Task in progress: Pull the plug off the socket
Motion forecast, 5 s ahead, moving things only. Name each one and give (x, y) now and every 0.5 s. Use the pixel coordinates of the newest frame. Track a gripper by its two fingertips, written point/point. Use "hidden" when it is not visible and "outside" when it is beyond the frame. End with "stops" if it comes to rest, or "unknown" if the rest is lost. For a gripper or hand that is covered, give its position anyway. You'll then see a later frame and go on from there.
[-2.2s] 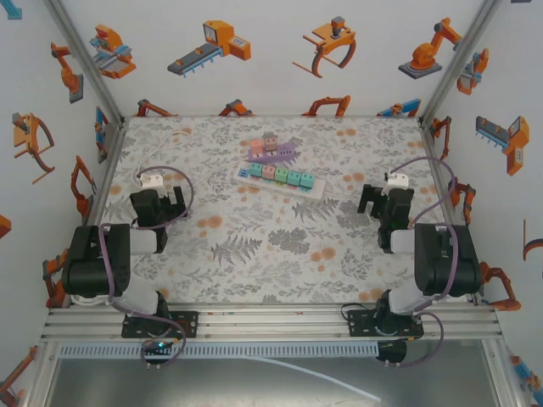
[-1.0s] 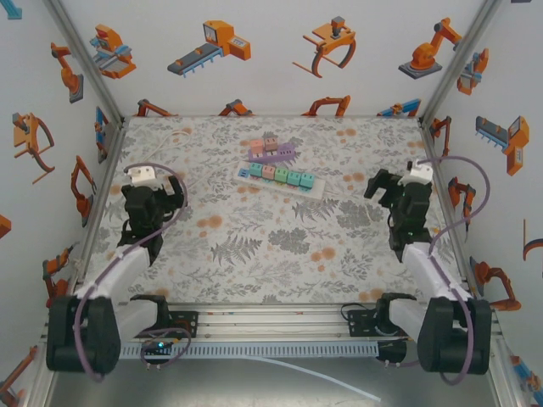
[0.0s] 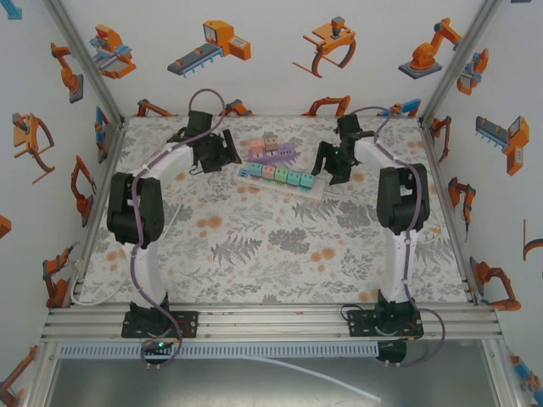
white power strip: (280, 181) (279, 181) (277, 185) (275, 195) (274, 213) (274, 217) stops
teal plug: (307, 181) (305, 183) (304, 186) (304, 192) (304, 206) (304, 209) (303, 210) (302, 212) stops
teal plug: (294, 178) (292, 179) (291, 182) (291, 190) (290, 206) (290, 209) (290, 210) stops
green plug: (281, 175) (280, 175) (278, 179) (277, 190) (277, 208) (277, 211) stops
pink plug: (268, 172) (267, 172) (266, 176) (263, 189) (262, 210) (262, 214) stops
teal plug: (255, 170) (254, 169) (253, 173) (250, 188) (249, 212) stops
robot's left gripper: (222, 156)/(238, 150) (233, 153)/(245, 149) (233, 159)/(243, 156) (227, 181)/(236, 178) (223, 210)/(232, 206) (219, 212)/(232, 208) (218, 213)/(231, 208) (219, 212)/(230, 208) (218, 212)/(229, 207) (212, 205)/(226, 200) (212, 210)/(227, 206)
robot's right gripper: (317, 165)/(331, 171) (312, 169)/(326, 174) (311, 171)/(325, 176) (311, 177)/(325, 182) (314, 196)/(327, 199) (314, 210)/(325, 215) (321, 193)/(332, 197) (323, 198)/(329, 202) (323, 205)/(330, 210) (313, 166)/(328, 160) (297, 214)/(300, 194)

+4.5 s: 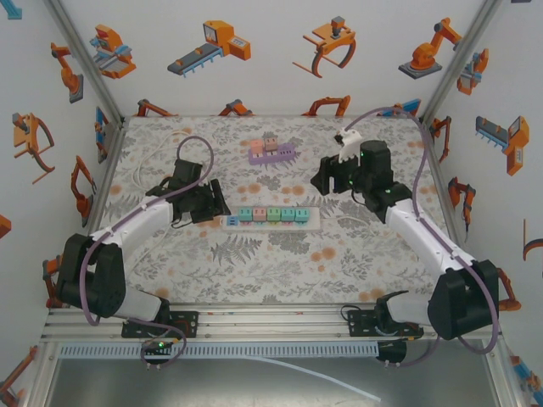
teal plug: (301, 215) (301, 215) (301, 215) (301, 215) (301, 212) (300, 204) (302, 187) (317, 207) (318, 232) stops
robot's left gripper: (212, 205)/(226, 200) (212, 209)/(227, 206) (215, 214)/(230, 211) (217, 215)/(231, 212) (218, 213)/(232, 210) (217, 213)/(231, 210) (222, 192)/(238, 191) (253, 202)/(271, 218) (256, 213)/(274, 230) (251, 211)/(271, 228) (249, 210)/(270, 227)
robot's right gripper: (313, 166)/(329, 160) (297, 214)/(300, 194) (291, 219)/(292, 208) (291, 216)/(292, 208) (290, 210)/(291, 201) (290, 204)/(291, 195) (297, 178)/(304, 173) (322, 190)/(328, 193) (321, 217)/(327, 221) (317, 217)/(323, 222) (322, 220)/(332, 227)

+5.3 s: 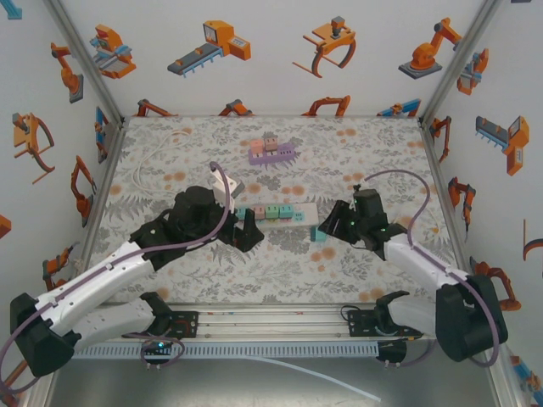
teal plug: (286, 211) (286, 211) (286, 211) (286, 211) (286, 211) (286, 211) (286, 211) (287, 208) (288, 198) (292, 205) (297, 224)
robot's left gripper: (241, 208)/(265, 222) (206, 202)/(236, 206) (191, 208)/(219, 202) (205, 210)/(223, 206) (213, 210)/(227, 207) (215, 209)/(228, 206) (215, 209)/(228, 206) (215, 209)/(228, 206) (214, 209)/(228, 206) (214, 187)/(228, 185) (250, 210)/(262, 221)
robot's right gripper: (326, 214)/(338, 220) (311, 204)/(322, 195) (290, 210)/(292, 192) (278, 217)/(277, 202) (275, 213)/(275, 204) (275, 212)/(274, 203) (275, 212)/(274, 203) (275, 212)/(275, 203) (275, 197)/(276, 188) (298, 174)/(306, 172) (307, 207)/(313, 210)

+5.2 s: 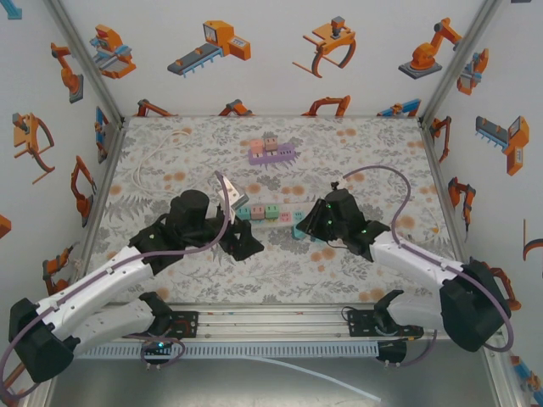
robot's left gripper: (253, 219)/(265, 234) (249, 213)/(267, 235) (248, 213)/(266, 234) (248, 211)/(267, 232) (241, 207)/(262, 227) (200, 201)/(230, 203) (194, 211)/(219, 205) (205, 208)/(226, 202) (208, 211)/(226, 206) stops
robot's right gripper: (304, 213)/(311, 216) (300, 217)/(306, 220) (299, 216)/(306, 220) (302, 220)/(312, 225) (308, 214)/(319, 218) (290, 202)/(299, 192) (267, 211)/(268, 196) (262, 215)/(261, 202) stops

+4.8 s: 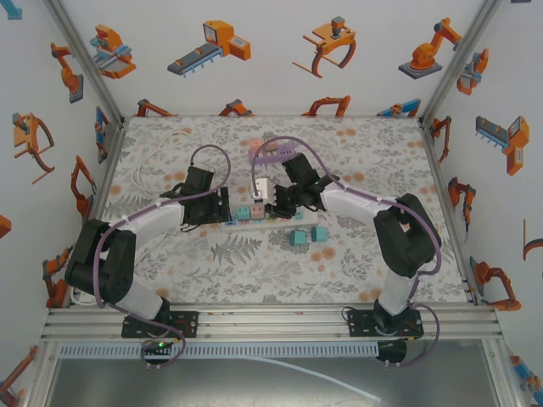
green plug: (271, 211) (271, 210) (274, 205) (276, 216) (278, 231) (276, 237) stops
robot's left gripper: (210, 208)/(229, 206) (210, 207)/(229, 206) (208, 207)/(227, 206) (214, 188)/(232, 191) (236, 217)/(249, 243) (243, 224)/(253, 256) (242, 223)/(253, 254) (238, 219)/(252, 249) (218, 205)/(243, 219) (201, 197)/(226, 195) (206, 199)/(226, 196)
robot's right gripper: (261, 213)/(261, 203) (261, 211)/(261, 202) (262, 203)/(264, 194) (277, 188)/(284, 186) (284, 214)/(291, 216) (280, 220)/(287, 223) (279, 220)/(287, 223) (283, 218)/(293, 222) (280, 205)/(292, 200) (257, 212)/(260, 197) (247, 214)/(248, 199)

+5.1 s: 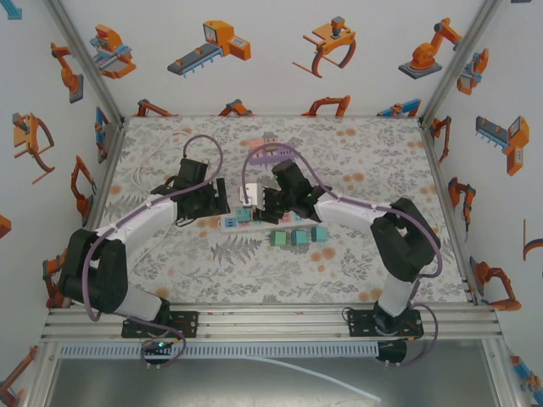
pink plug: (257, 214) (257, 214) (257, 214) (257, 214) (259, 212) (261, 206) (264, 194) (266, 182) (266, 214) (259, 235) (258, 238)
robot's left gripper: (207, 200)/(227, 197) (215, 206)/(232, 203) (214, 210)/(229, 207) (215, 210)/(229, 207) (215, 209)/(229, 207) (215, 209)/(229, 207) (216, 209)/(230, 207) (213, 210)/(229, 208) (216, 189)/(232, 192) (219, 212)/(234, 240) (220, 226)/(230, 262)
robot's right gripper: (247, 215)/(247, 201) (247, 216)/(247, 206) (247, 216)/(247, 206) (247, 215)/(247, 206) (247, 214)/(248, 206) (249, 212)/(250, 203) (249, 202)/(250, 193) (264, 165)/(272, 162) (277, 194)/(284, 197) (267, 218)/(274, 223) (266, 226)/(271, 231)

